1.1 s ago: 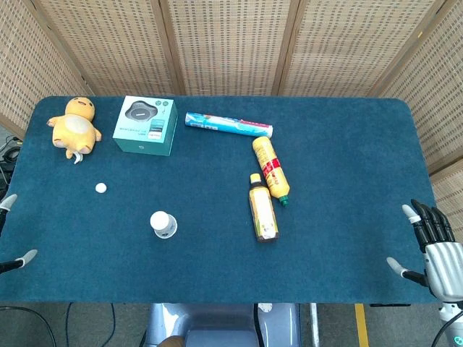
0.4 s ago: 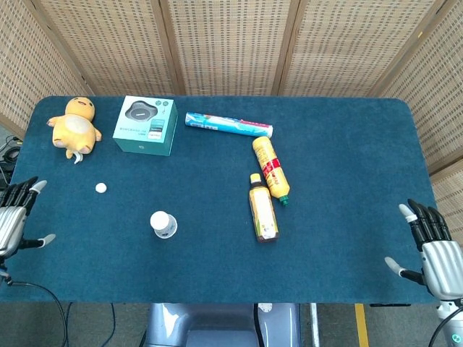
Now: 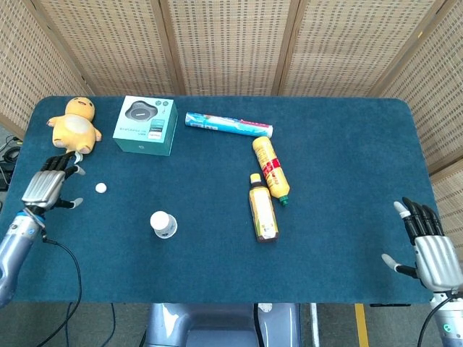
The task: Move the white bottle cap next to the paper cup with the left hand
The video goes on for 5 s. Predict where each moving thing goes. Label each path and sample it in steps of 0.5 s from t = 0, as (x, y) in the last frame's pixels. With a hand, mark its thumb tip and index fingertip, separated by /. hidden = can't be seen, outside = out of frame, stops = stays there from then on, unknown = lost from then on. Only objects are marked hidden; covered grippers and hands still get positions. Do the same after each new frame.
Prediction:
white bottle cap: (101, 188) (101, 188) (101, 188) (101, 188) (104, 188) (114, 196) (130, 212) (142, 225) (147, 224) stops
left hand: (82, 200)/(84, 173) (100, 194)/(101, 178) (98, 194)/(99, 179) (98, 193)/(99, 181) (102, 193)/(104, 182) (113, 201)/(115, 190) (127, 218)/(131, 206) (140, 230)/(144, 218) (144, 230)/(149, 218) (141, 236)/(155, 197) (94, 226)/(91, 173)

